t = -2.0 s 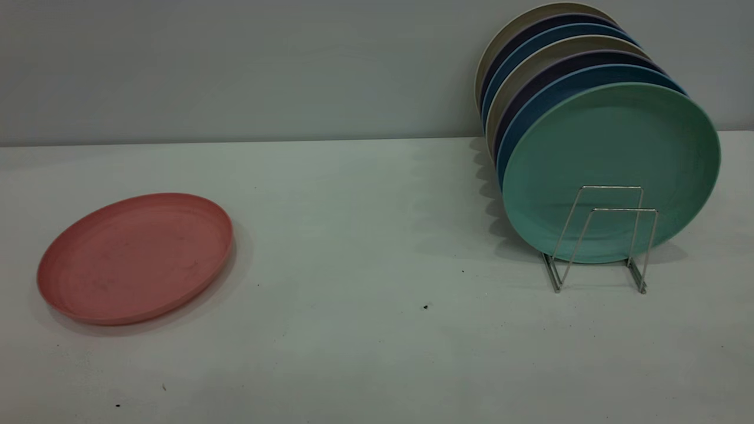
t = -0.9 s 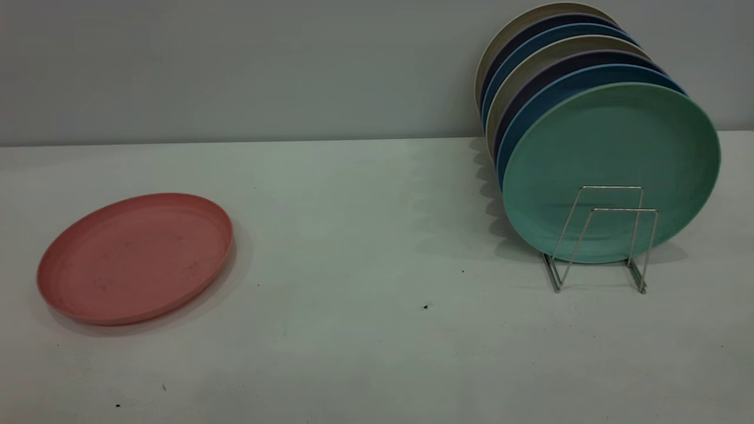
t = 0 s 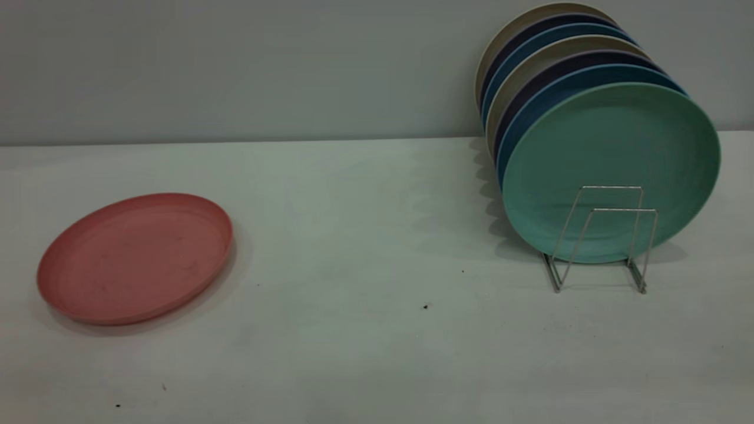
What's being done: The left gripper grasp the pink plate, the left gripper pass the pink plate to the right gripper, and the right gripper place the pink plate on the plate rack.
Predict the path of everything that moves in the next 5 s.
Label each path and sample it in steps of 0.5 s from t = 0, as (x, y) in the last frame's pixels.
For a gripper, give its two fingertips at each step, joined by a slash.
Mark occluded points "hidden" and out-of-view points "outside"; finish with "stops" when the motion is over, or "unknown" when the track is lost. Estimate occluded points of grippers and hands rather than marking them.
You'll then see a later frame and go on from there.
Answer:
robot's left gripper: outside outside (43, 149)/(85, 123) outside/(27, 176) (43, 265)/(73, 233) (73, 288)/(101, 258) (29, 312)/(60, 280) (40, 306)/(69, 275) (36, 309)/(65, 278) (39, 302)/(68, 271) (54, 307)/(80, 276)
robot's right gripper: outside outside outside (737, 53)/outside (713, 24)/(746, 24) (674, 85)/(706, 84) (676, 84)/(709, 83) (678, 81)/(712, 80) (682, 78)/(718, 76) stops

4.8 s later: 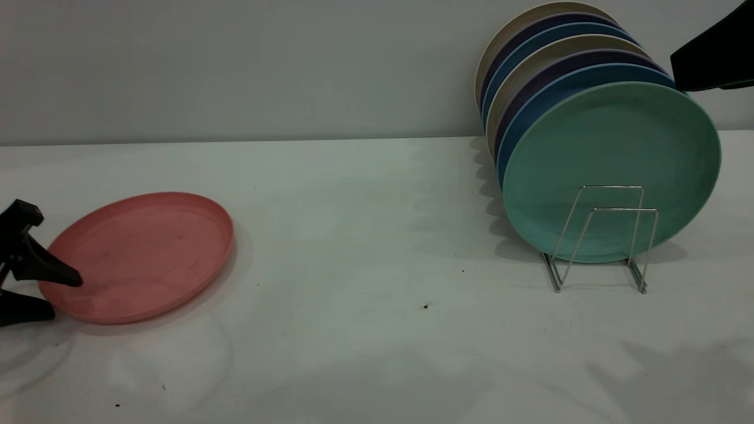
pink plate: (137, 257) (141, 256) (160, 245) (213, 217) (304, 165) (401, 157) (467, 150) (525, 142) (586, 149) (637, 128) (654, 75)
robot's left gripper: (46, 306)/(73, 275) (60, 316)/(84, 286) (76, 297)/(77, 295) (132, 268)/(133, 267) (212, 205)/(213, 204) (303, 189)/(304, 189) (362, 186)/(363, 186) (400, 167)/(402, 166) (293, 145)/(308, 125) (255, 160)/(271, 138) (251, 163)/(268, 142)
robot's right gripper: (681, 72)/(717, 72) (681, 73)/(717, 72) (673, 77)/(707, 78) (628, 122)/(659, 129) (582, 157)/(609, 168) (559, 143)/(585, 157) (554, 136)/(580, 150) (568, 153)/(576, 157) (637, 140)/(642, 138) (687, 113)/(687, 104) (693, 41)/(692, 31)

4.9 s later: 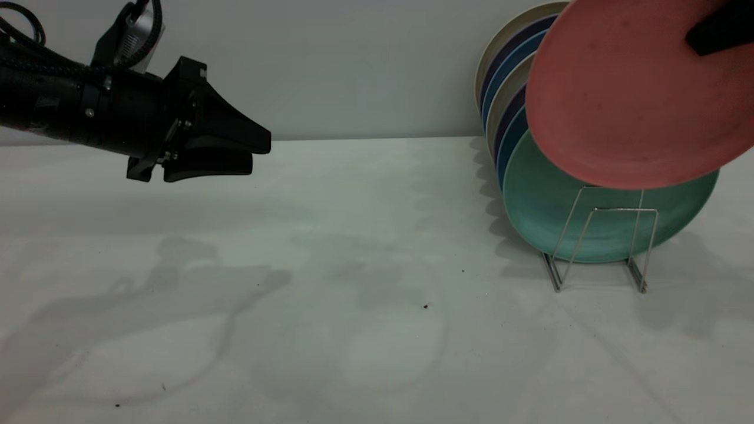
pink plate: (655, 74) (652, 76) (643, 100) (636, 115) stops
robot's right gripper: (695, 44)/(695, 34) (688, 48)/(688, 38) (673, 80)/(673, 71) (665, 96)/(664, 87) (663, 103)/(660, 83) (661, 106)/(657, 86) (659, 108)/(656, 88) (659, 108)/(659, 86) (663, 111)/(673, 98) (664, 113)/(679, 106) (664, 116)/(676, 110)

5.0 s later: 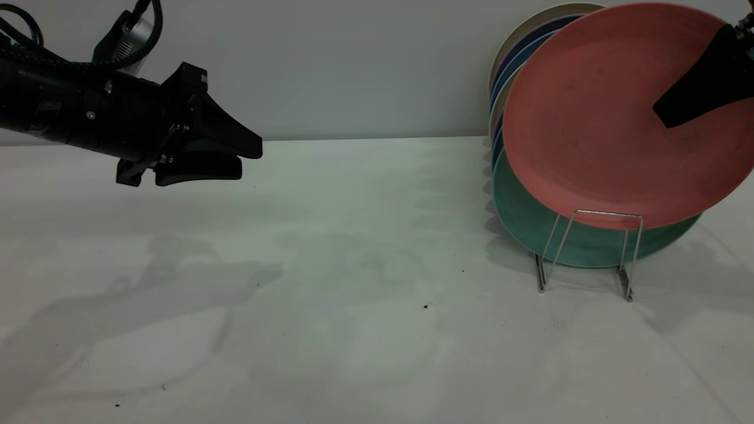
pink plate: (634, 117) (628, 111) (619, 121) (608, 172) (611, 197) stops
robot's left gripper: (241, 167)/(260, 147) (240, 168)/(259, 148) (239, 168)/(258, 149) (238, 169)/(258, 150) (235, 185)/(255, 166) (116, 206)/(149, 198) outside outside outside outside outside
robot's right gripper: (664, 116)/(676, 110) (683, 136)/(692, 121) (656, 105)/(663, 89) (647, 91)/(659, 87) (646, 89)/(657, 92) (708, 28)/(736, 53) outside outside outside outside outside

